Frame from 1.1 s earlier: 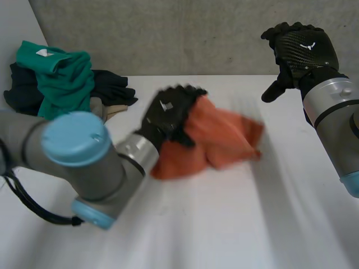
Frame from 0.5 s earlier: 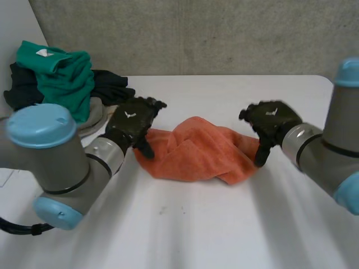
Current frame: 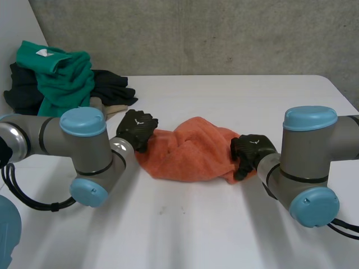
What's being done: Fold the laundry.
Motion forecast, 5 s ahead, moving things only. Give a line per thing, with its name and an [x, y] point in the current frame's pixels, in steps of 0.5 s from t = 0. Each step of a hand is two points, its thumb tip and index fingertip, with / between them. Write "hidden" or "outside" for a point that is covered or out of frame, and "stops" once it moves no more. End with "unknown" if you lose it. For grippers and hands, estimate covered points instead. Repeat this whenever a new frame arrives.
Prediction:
orange towel: [197, 151] [208, 141] [224, 157] [192, 68] [189, 137] [195, 164] [198, 163] [201, 163] [202, 146] [201, 125] [202, 129]
left robot hand: [142, 150]/[156, 122] [153, 134]/[165, 90] [191, 166]/[208, 139] [149, 58]/[150, 34] [152, 126]/[157, 82] [136, 131]/[141, 89] [132, 135]/[137, 105] [128, 139]/[133, 120] [128, 135]/[136, 114] [131, 145]/[140, 116] [123, 146]/[131, 118]
right robot hand: [237, 177]/[233, 157] [248, 128]/[237, 109] [250, 124]/[237, 102] [250, 35]/[243, 16] [242, 94]/[233, 75] [249, 126]/[236, 108] [261, 134]/[245, 114] [272, 142]/[254, 121] [268, 141]/[253, 120] [265, 147]/[254, 123] [274, 169]/[272, 133]

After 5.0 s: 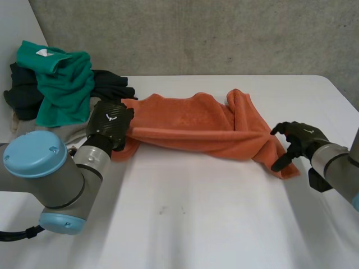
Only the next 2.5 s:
orange towel: [202, 129] [201, 134] [202, 130] [208, 125] [214, 107] [210, 15]
left robot hand: [123, 146]/[131, 118] [123, 146]/[131, 118] [109, 140]/[119, 114] [92, 127]/[101, 108] [111, 91]/[120, 69] [93, 41]/[99, 14]
right robot hand: [274, 169]/[272, 133] [281, 175]/[280, 143] [286, 155]/[280, 127] [340, 104]/[323, 81] [315, 80]/[307, 60] [330, 24]/[327, 4]

